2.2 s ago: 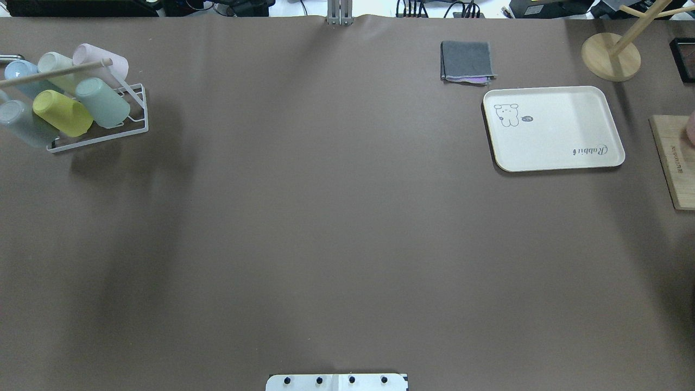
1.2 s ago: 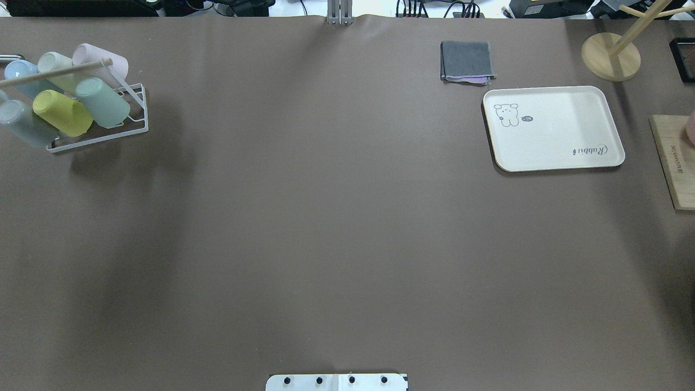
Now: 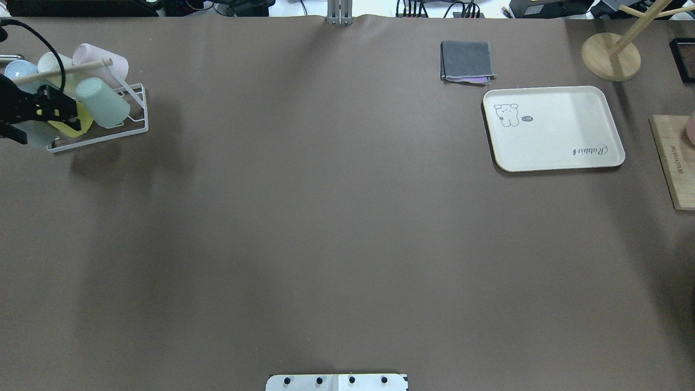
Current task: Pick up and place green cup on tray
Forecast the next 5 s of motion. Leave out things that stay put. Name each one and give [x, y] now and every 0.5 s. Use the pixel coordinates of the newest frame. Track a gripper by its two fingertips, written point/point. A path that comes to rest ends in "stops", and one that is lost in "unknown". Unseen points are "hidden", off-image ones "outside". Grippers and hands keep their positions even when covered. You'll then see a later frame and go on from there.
robot's left gripper: [27, 139]/[77, 128] [89, 165]/[137, 153] [87, 162]/[137, 152] [82, 170]/[131, 158] [86, 165]/[129, 154] [88, 146]/[133, 139] [109, 148]/[150, 142] [116, 141]/[159, 140] [105, 129]/[152, 141] [107, 122]/[142, 148] [125, 117]/[133, 149]
robot's right gripper: outside outside [639, 132]/[673, 127] [615, 144]/[649, 136] [609, 144]/[639, 136] [611, 146]/[639, 139] [612, 145]/[634, 140] [615, 145]/[629, 141] [615, 145]/[630, 142] [616, 145]/[627, 142] [618, 142]/[620, 141]

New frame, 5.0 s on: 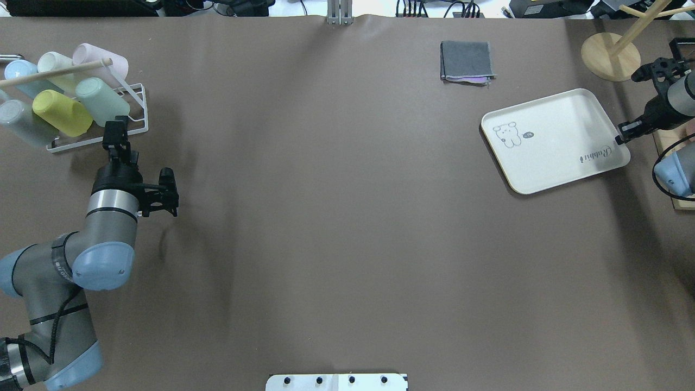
white rectangular tray: [555, 141] [550, 133] [553, 112] [555, 84] [531, 69] [450, 88] [378, 124] [330, 172] [329, 184] [338, 186] [345, 180]
robot's left gripper: [123, 118]/[133, 150] [146, 114]/[127, 140] [145, 114]/[111, 132] [131, 119]/[96, 134] [133, 111]/[96, 123] [131, 102]/[94, 115] [132, 100]/[96, 113] [128, 98]/[93, 112] [128, 98]/[93, 112] [127, 98]/[97, 110] [128, 95]/[98, 106]
robot's right gripper: [618, 142]/[620, 141] [615, 134]/[617, 134] [626, 112]/[628, 112] [640, 85]/[642, 85] [619, 69]/[621, 69] [543, 87]/[544, 88] [448, 137]/[449, 137] [405, 182]/[406, 182] [400, 196]/[402, 196] [409, 198]/[410, 198] [414, 196]/[416, 196]

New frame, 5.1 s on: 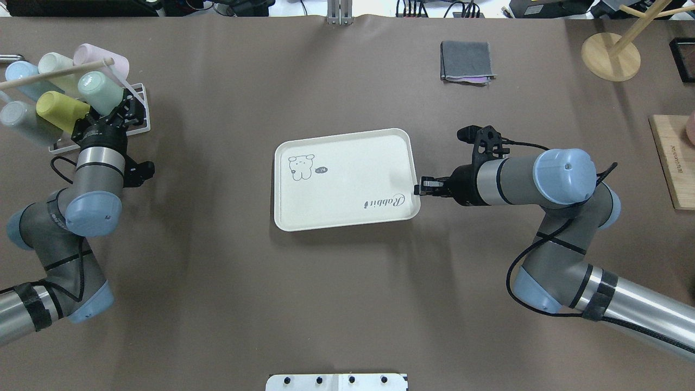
white rectangular tray: [346, 179] [344, 158] [338, 152] stops
green cup: [104, 96] [98, 87] [78, 75] [61, 64] [54, 57] [79, 66] [125, 66] [193, 80] [256, 122] [281, 132] [306, 140]
robot's left gripper: [128, 93]/[98, 104] [122, 84]/[91, 95] [107, 76]/[74, 87] [91, 67]/[59, 80] [86, 52]/[63, 72] [96, 55]/[100, 87] [124, 42]/[147, 80] [190, 61]/[217, 95] [250, 106]/[276, 132] [286, 110]/[313, 133] [314, 122]/[342, 140]
robot's right gripper: [415, 192]/[417, 192] [411, 168]/[413, 168] [405, 163]/[407, 164] [404, 164]/[406, 164] [396, 160]/[419, 165] [419, 139]/[449, 148] [484, 133]/[519, 141] [591, 137]/[635, 125] outside outside outside

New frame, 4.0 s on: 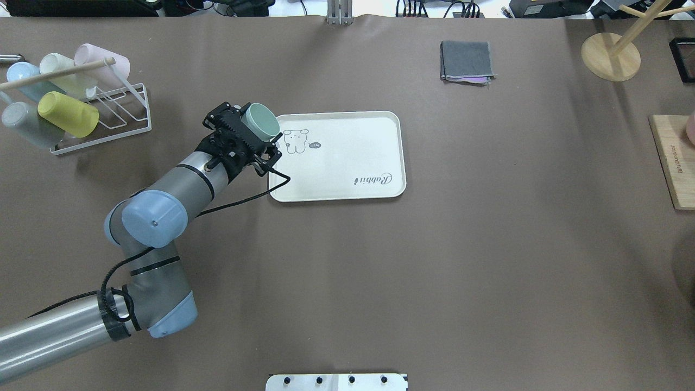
green cup: [256, 123] [281, 132] [306, 141] [331, 150] [336, 148] [339, 146] [332, 136] [329, 129] stops
robot's left gripper: [250, 106]/[277, 132] [286, 110]/[314, 133] [314, 122]/[342, 141] [323, 137]/[352, 152] [326, 140]/[355, 155] [330, 135]/[360, 149] [320, 121]/[350, 135] [315, 117]/[346, 130] [313, 117]/[346, 132] [313, 118]/[346, 133] [313, 112]/[350, 128]

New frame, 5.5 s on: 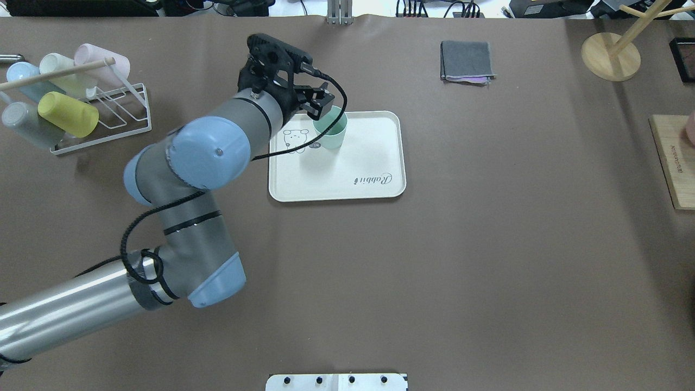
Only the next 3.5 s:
robot's left gripper: [278, 66]/[321, 86] [177, 21]/[223, 38] outside/[117, 15] outside outside outside outside outside

